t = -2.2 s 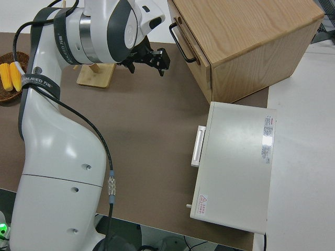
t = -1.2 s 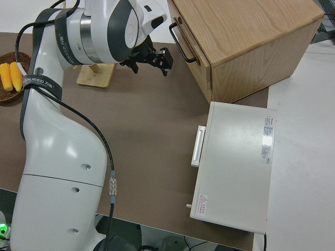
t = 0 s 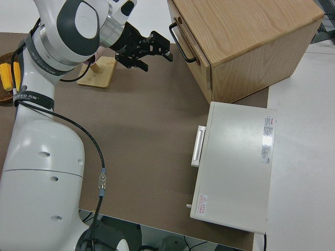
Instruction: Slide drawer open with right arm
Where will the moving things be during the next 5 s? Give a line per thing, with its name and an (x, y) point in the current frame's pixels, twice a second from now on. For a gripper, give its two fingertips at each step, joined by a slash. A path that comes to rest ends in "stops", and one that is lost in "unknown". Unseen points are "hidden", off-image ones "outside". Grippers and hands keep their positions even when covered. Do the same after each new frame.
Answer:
wooden drawer with black handle: (230, 25) (230, 25) (230, 25) (230, 25) (230, 25) (230, 25) (229, 26) (228, 26) (218, 31) (203, 38) (188, 45)
small green carton: hidden hidden hidden hidden hidden hidden hidden hidden hidden (185, 57) (170, 65)
black two-finger gripper: (172, 60)/(147, 71) (169, 44)/(153, 61) (165, 28)/(158, 51) (170, 27)/(165, 50) (174, 26)/(173, 49) (176, 28)/(177, 47) (178, 32)/(179, 44) (179, 36)/(181, 42) (170, 41)/(172, 45) (157, 48)/(158, 52) (141, 55)/(143, 59)

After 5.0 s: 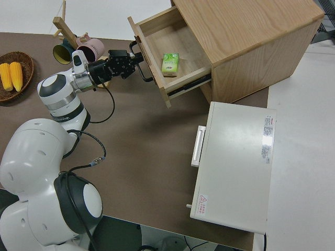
wooden drawer with black handle: (188, 45) (174, 52) (167, 55) (162, 58) stops
small green carton: (170, 65) (156, 72) (149, 76) (144, 79) stops
black two-finger gripper: (141, 55)/(143, 59) (127, 63)/(129, 67) (120, 67)/(121, 71) (115, 71)/(116, 74) (109, 70)/(112, 76) (103, 67)/(108, 78) (96, 64)/(104, 79) (89, 67)/(93, 81) (81, 70)/(81, 83) (82, 72)/(76, 84) (101, 74)/(86, 81)

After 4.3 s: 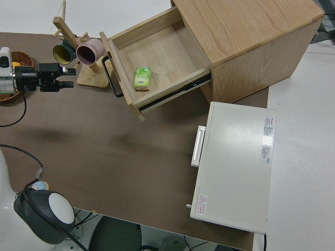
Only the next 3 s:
black two-finger gripper: (76, 72)/(73, 85) (95, 73)/(83, 82) (114, 75)/(92, 79) (133, 77)/(102, 76) (151, 82)/(121, 79) (163, 84)/(132, 81) (166, 84)/(136, 80)

